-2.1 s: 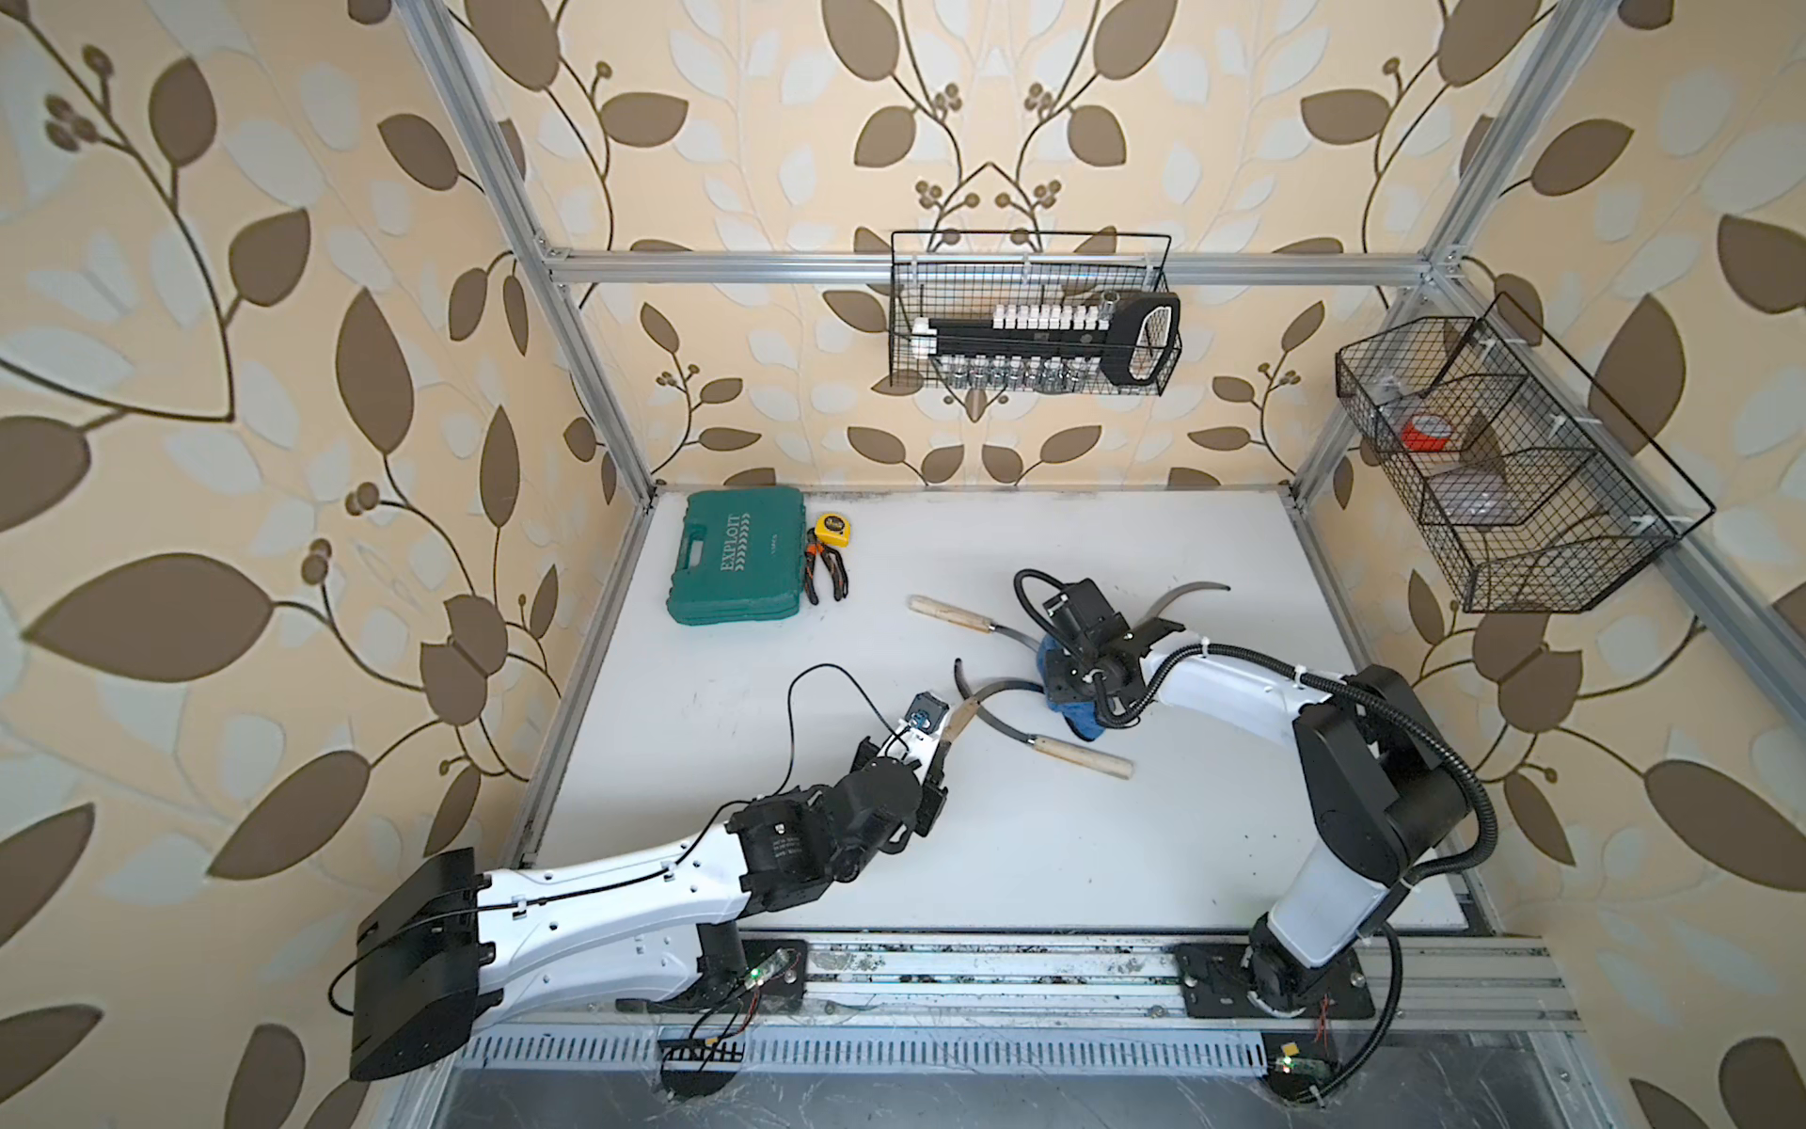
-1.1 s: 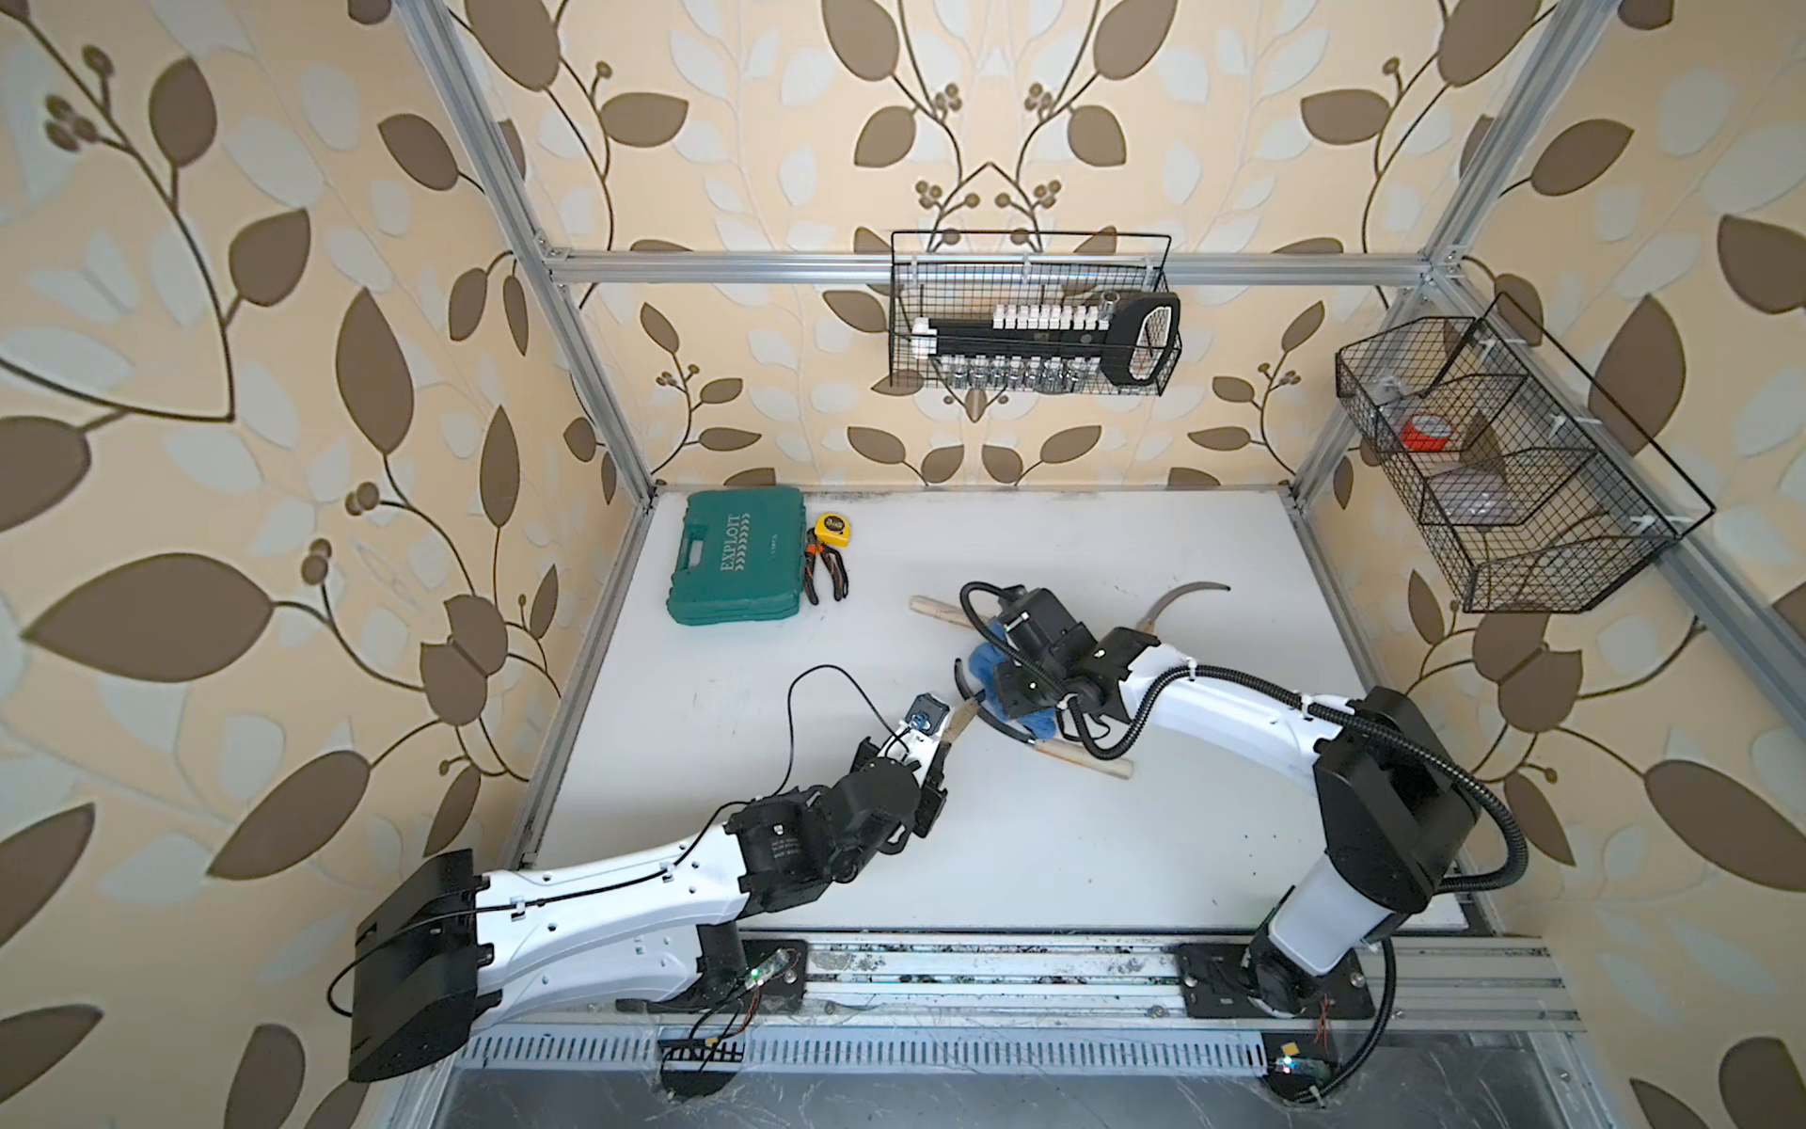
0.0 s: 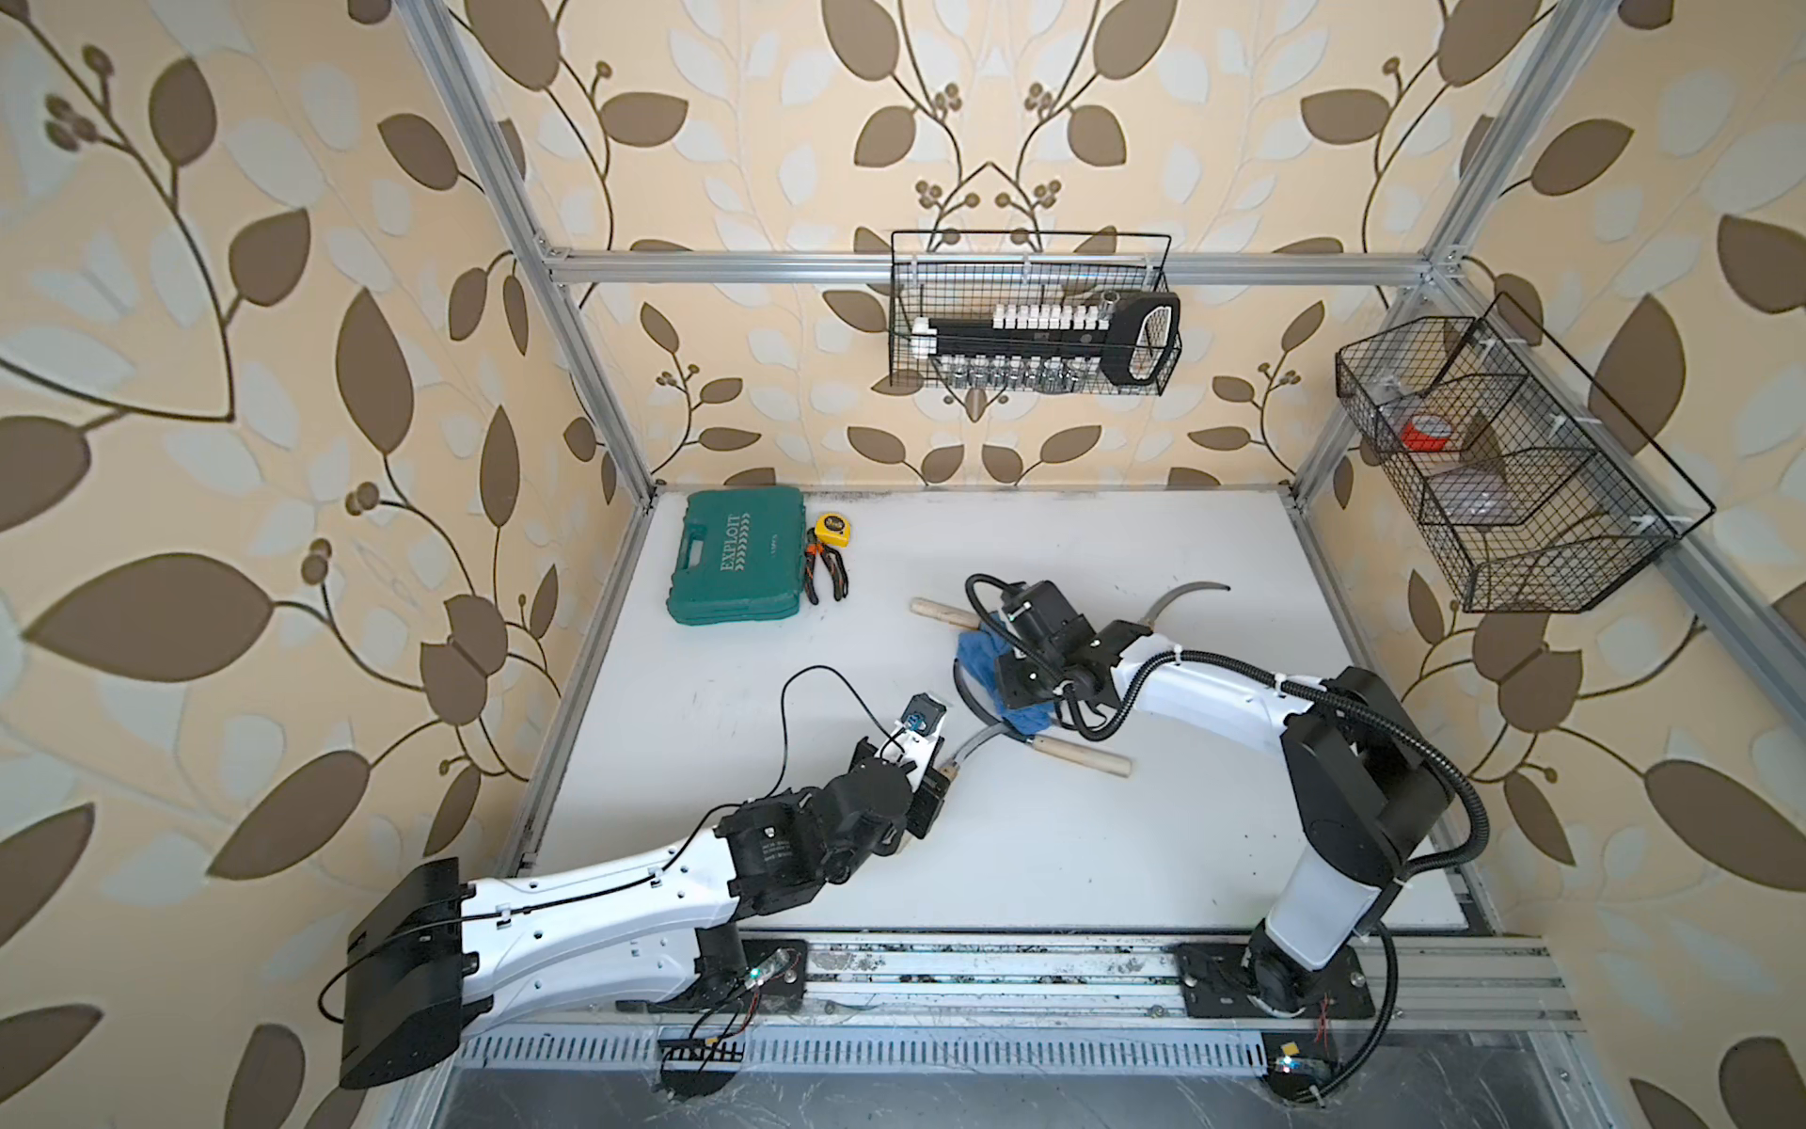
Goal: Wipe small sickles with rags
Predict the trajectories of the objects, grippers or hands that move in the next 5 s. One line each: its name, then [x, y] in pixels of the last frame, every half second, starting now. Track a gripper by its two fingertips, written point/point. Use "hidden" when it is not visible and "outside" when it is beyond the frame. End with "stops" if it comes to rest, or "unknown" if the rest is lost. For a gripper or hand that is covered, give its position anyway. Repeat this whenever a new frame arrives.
small sickle with wooden handle: [974, 751] [979, 748] [988, 751] [988, 751] [988, 751] [983, 749] [955, 730] [910, 698] [893, 708] [884, 715] [877, 714]
blue rag: [1002, 683] [1036, 632] [1107, 648] [1109, 656] [1109, 660] [1109, 663] [1109, 666] [1037, 700] [938, 714] [899, 714] [892, 714]
robot's left gripper: [938, 741]/[940, 743] [863, 712]/[943, 729] [889, 789]/[945, 803] [874, 823]/[934, 836] [873, 835]/[926, 848] [899, 840]/[928, 848] [906, 837]/[923, 842] [879, 790]/[898, 794] [825, 834]/[844, 838] [821, 842]/[841, 846] [815, 848]/[834, 852]
robot's right gripper: [1004, 681]/[1011, 680] [1029, 638]/[1035, 637] [1102, 664]/[1108, 663] [1100, 666]/[1107, 665] [1100, 669]/[1106, 669] [1100, 669]/[1106, 669] [1099, 671]/[1105, 671] [1038, 717]/[1044, 715] [934, 721]/[940, 718] [876, 733]/[881, 731] [886, 709]/[892, 708]

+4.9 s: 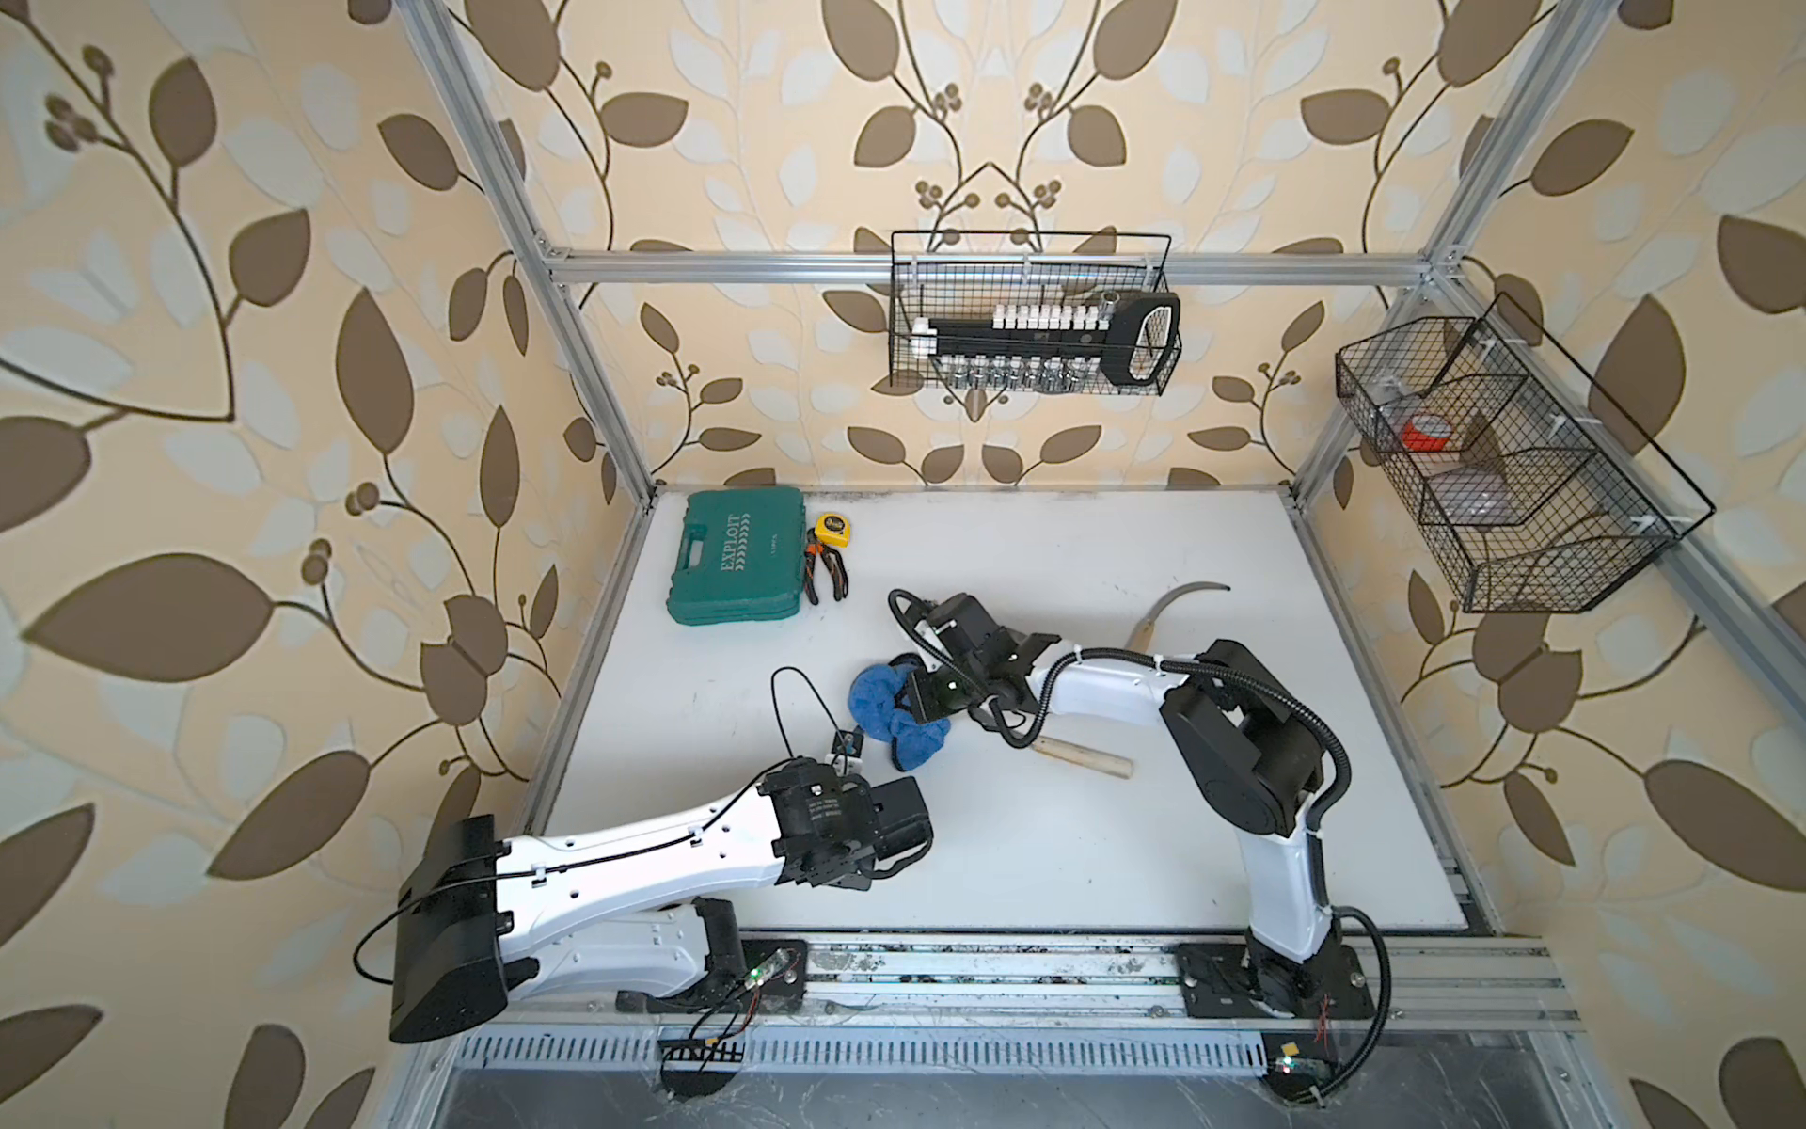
small sickle with wooden handle: [878, 714] [872, 717] [871, 723] [870, 729] [882, 701] [913, 656] [928, 631] [908, 621] [909, 586] [920, 561] [923, 558]
blue rag: [897, 711] [863, 727] [900, 709] [936, 692] [997, 690] [995, 729] [967, 714] [958, 693] [957, 712] stops
robot's left gripper: [817, 847]/[836, 851] [813, 847]/[833, 850] [824, 834]/[843, 837] [822, 836]/[842, 838] [833, 809]/[853, 808] [882, 764]/[899, 761] [919, 747]/[934, 741] [924, 740]/[937, 734] [920, 706]/[933, 701] [938, 676]/[949, 673] [938, 671]/[950, 668]
robot's right gripper: [898, 703]/[902, 701] [855, 728]/[860, 726] [865, 723]/[869, 722] [901, 719]/[905, 717] [1002, 673]/[1007, 671] [983, 757]/[988, 754] [958, 713]/[963, 711] [923, 689]/[929, 687] [967, 704]/[973, 703] [931, 729]/[937, 726] [948, 707]/[954, 705]

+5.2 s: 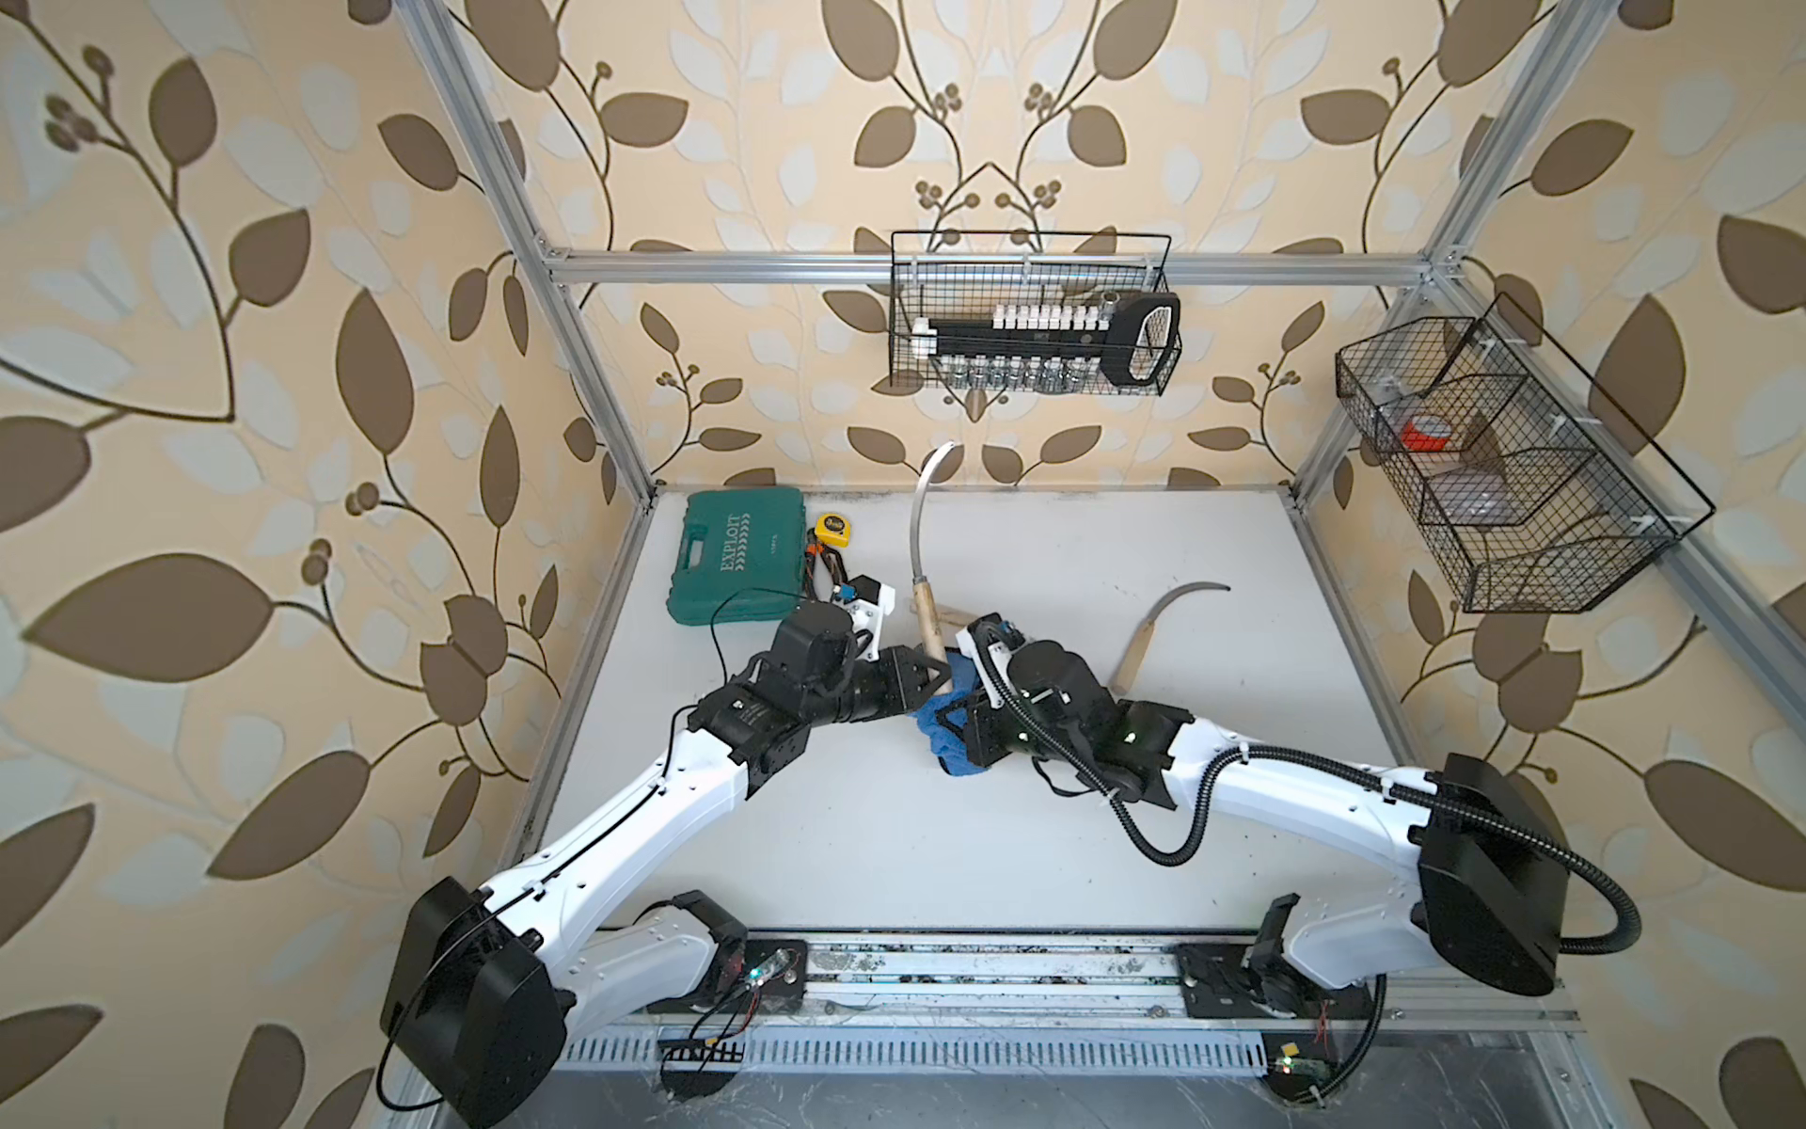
small sickle with wooden handle: [923, 559] [923, 565] [931, 571] [954, 580] [990, 593] [985, 587] [976, 593] [979, 584] [974, 585] stops
blue rag: [957, 711] [957, 717] [965, 721] [1011, 692] [1019, 686] [988, 660] [982, 644] [998, 695] [983, 626] [1004, 698] [999, 621]
robot's left gripper: [936, 676]/[948, 673] [934, 677]/[946, 674] [945, 686]/[957, 683] [956, 701]/[968, 700] [971, 705]/[984, 707] [972, 696]/[985, 699] [966, 704]/[980, 706] stops
robot's right gripper: [940, 713]/[945, 711] [948, 714]/[954, 711] [960, 717]/[966, 715] [1018, 688]/[1023, 687] [1005, 684]/[1009, 684] [982, 652]/[986, 653] [973, 641]/[977, 641] [981, 694]/[986, 693] [974, 624]/[978, 624] [987, 701]/[992, 700] [981, 624]/[986, 623]

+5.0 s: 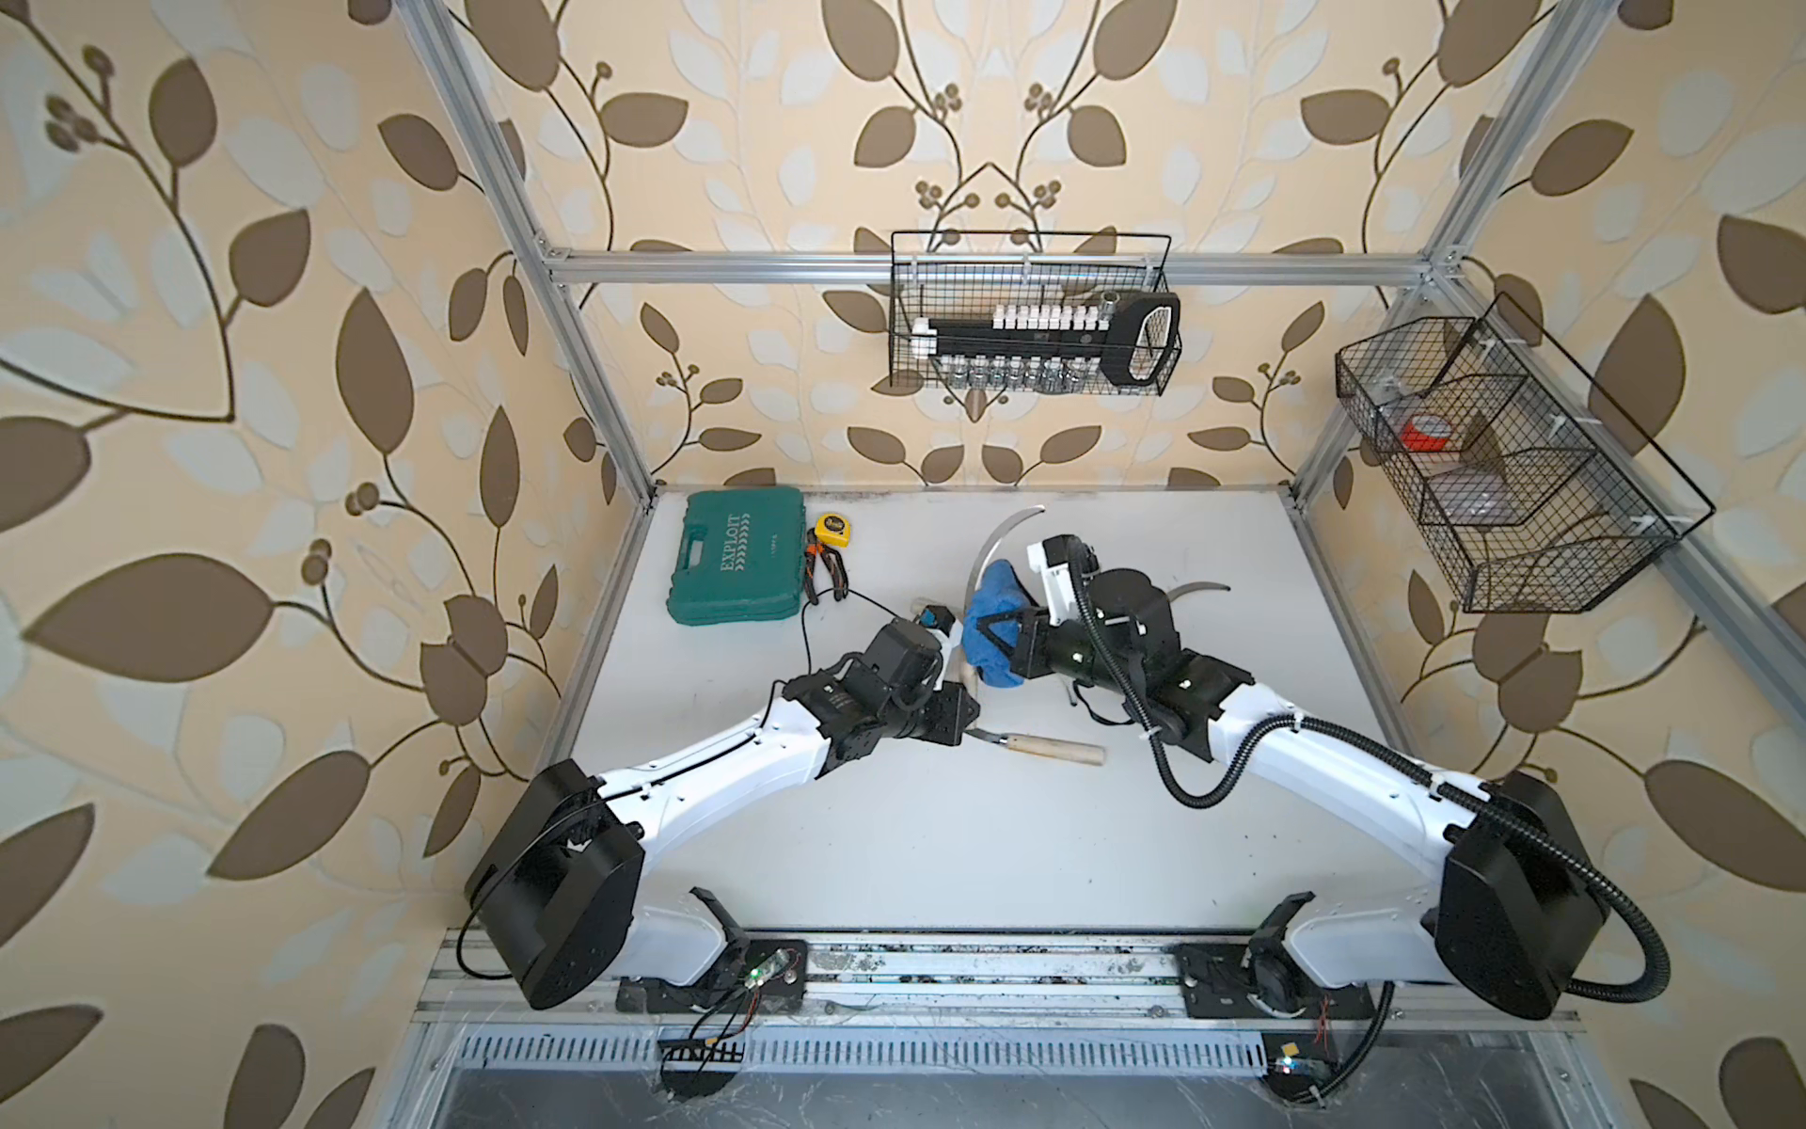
small sickle with wooden handle: [974, 598] [979, 598] [990, 590] [999, 596] [1001, 605] [1000, 611] [1003, 605] [1018, 574] [1013, 579] [1011, 593] [1011, 607]
blue rag: [999, 621] [1005, 694] [993, 663] [985, 615] [1007, 615] [1017, 614] [1011, 614] [1024, 594] [1012, 576] [1023, 563] [1035, 552]
robot's left gripper: [962, 708]/[976, 711] [961, 708]/[976, 711] [981, 704]/[994, 706] [994, 710]/[1007, 712] [984, 711]/[997, 713] [987, 729]/[1000, 731] [982, 729]/[995, 731] [1002, 686]/[1017, 688] [996, 688]/[1010, 690] [1000, 670]/[1014, 672] [992, 717]/[1006, 720]
robot's right gripper: [981, 624]/[986, 623] [991, 703]/[996, 701] [985, 666]/[989, 665] [981, 620]/[984, 619] [1004, 669]/[1007, 669] [1014, 609]/[1016, 610] [1008, 608]/[1010, 609] [1018, 586]/[1020, 587] [1007, 566]/[1009, 567] [1022, 521]/[1023, 522] [1033, 547]/[1035, 548]

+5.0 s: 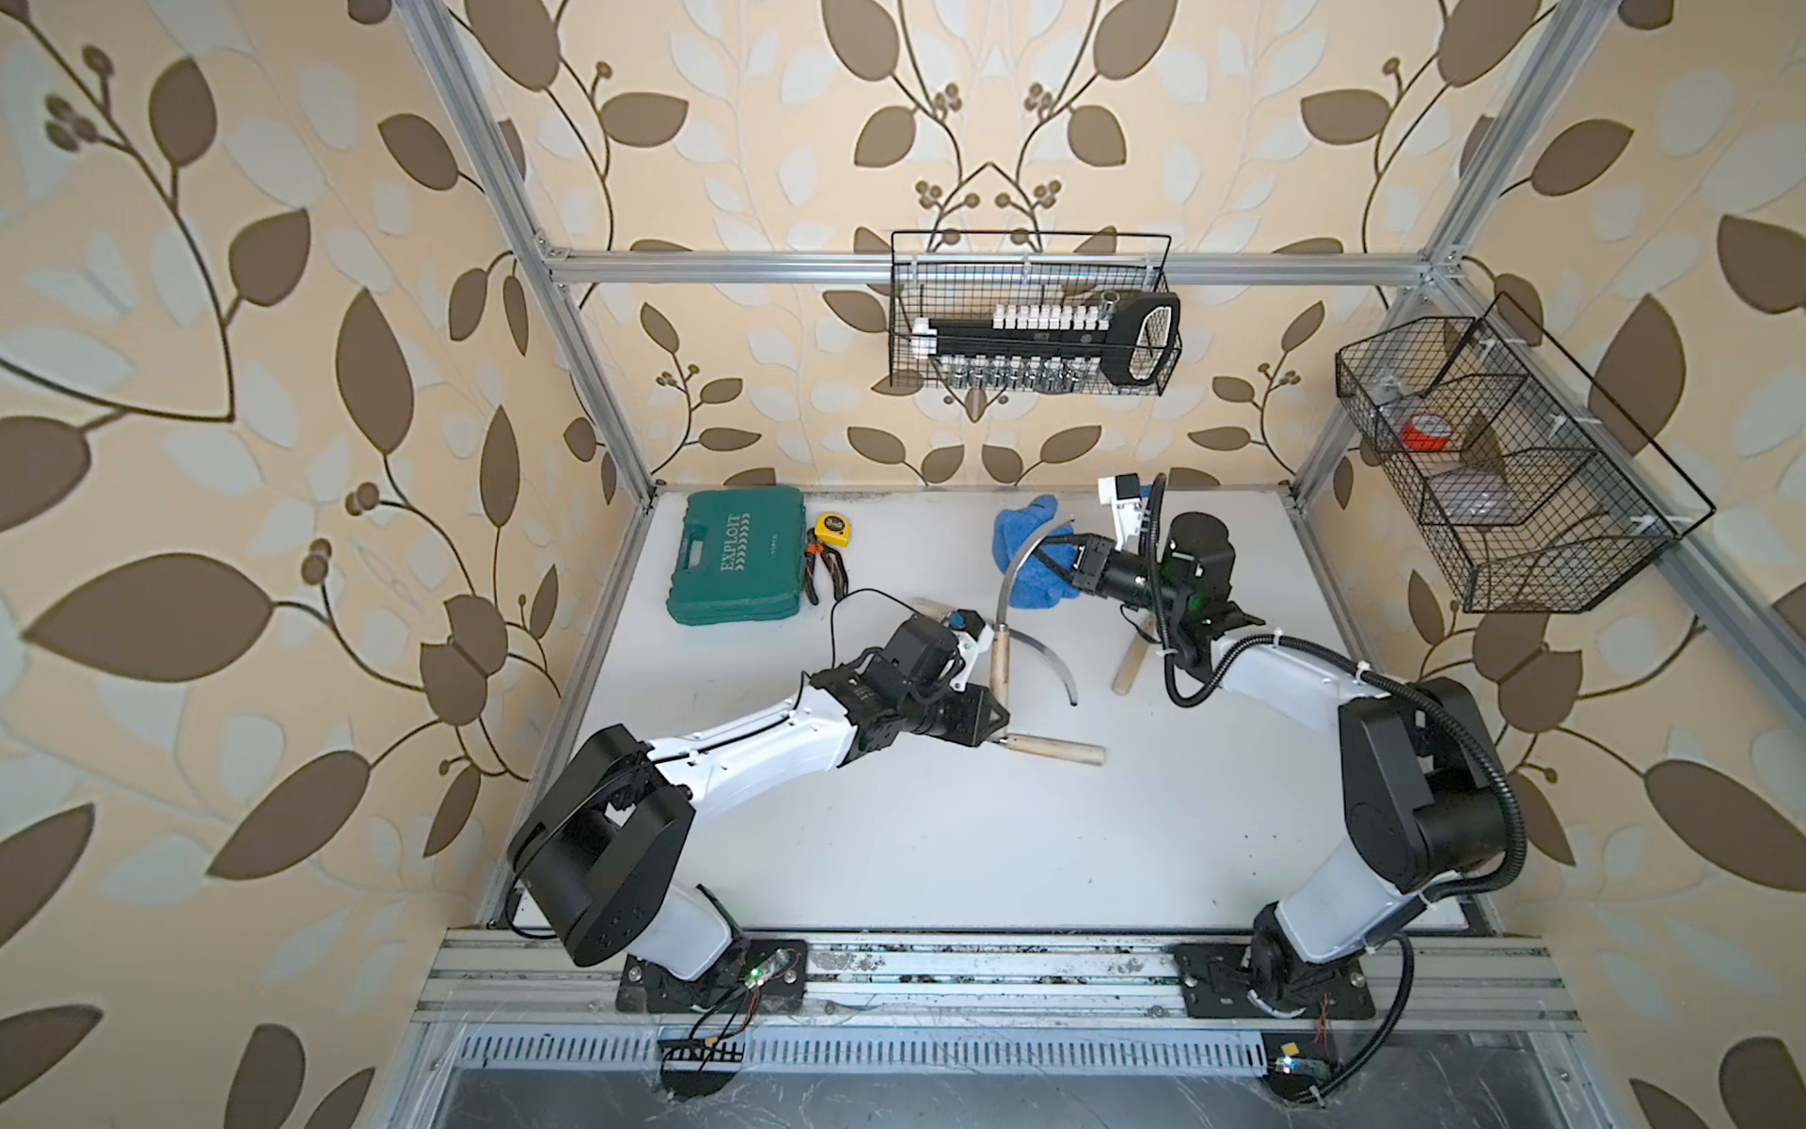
blue rag: [1033, 550] [1032, 566] [1019, 579] [1006, 592] [1000, 582] [997, 567] [1019, 530] [1006, 590] [1034, 529] [1012, 572] [1016, 552]
robot's right gripper: [1032, 542]/[1034, 543] [1029, 546]/[1031, 547] [1020, 586]/[1021, 587] [1004, 588]/[1005, 588] [990, 583]/[991, 583] [995, 572]/[995, 572] [1016, 520]/[1017, 520] [995, 596]/[997, 597] [1032, 523]/[1033, 523] [1006, 569]/[1008, 569] [1010, 553]/[1011, 553]

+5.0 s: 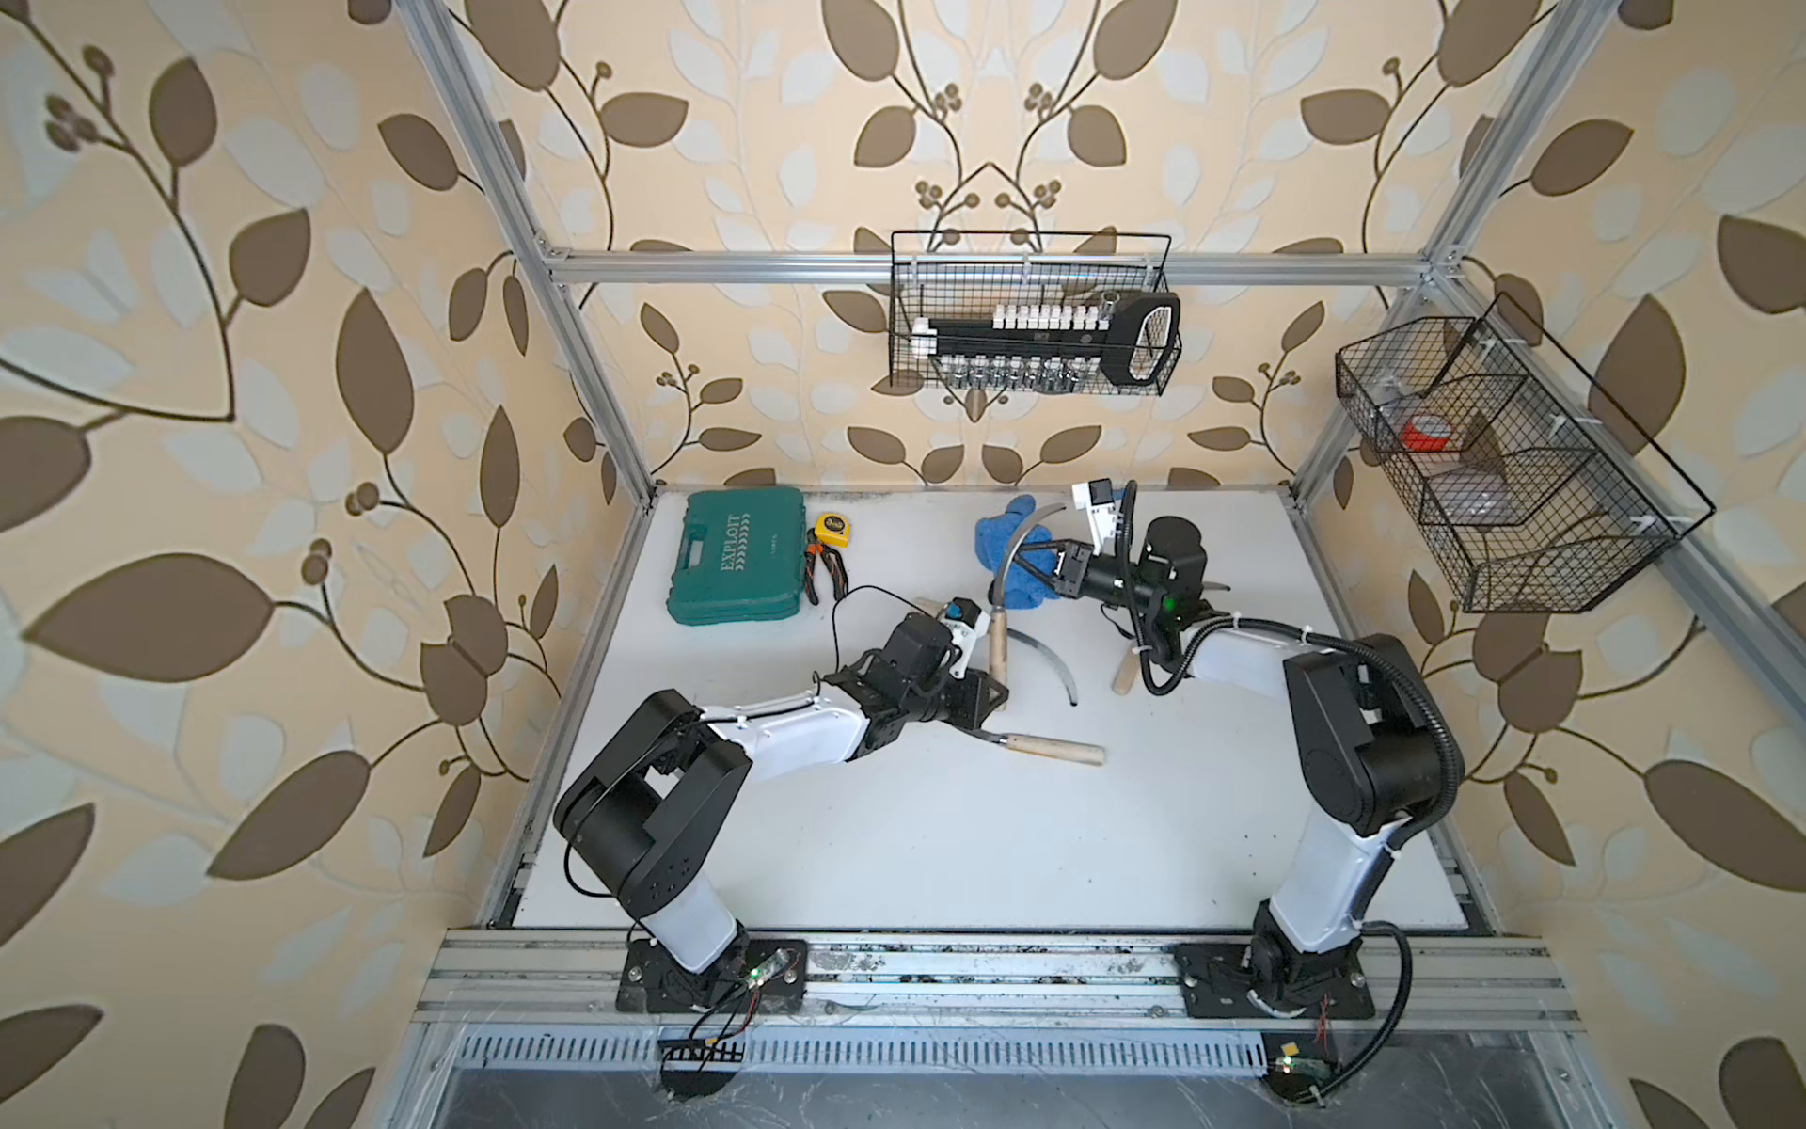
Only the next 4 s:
small sickle with wooden handle: [1007, 593] [1005, 595] [1003, 597] [1019, 594] [1064, 583] [1108, 571] [1134, 571] [1134, 587] [1134, 603]
blue rag: [1016, 550] [1084, 558] [1153, 566] [1205, 586] [1234, 624] [1264, 663] [1281, 686] stops
robot's left gripper: [993, 693]/[1005, 696] [997, 684]/[1009, 687] [993, 690]/[1005, 693] [994, 673]/[1007, 675] [1036, 651]/[1050, 653] [1071, 656]/[1085, 658] [1094, 669]/[1108, 673] stops
robot's right gripper: [1013, 549]/[1014, 549] [1062, 498]/[1064, 498] [1128, 507]/[1130, 506] [1218, 611]/[1223, 613] [1262, 686]/[1268, 691] stops

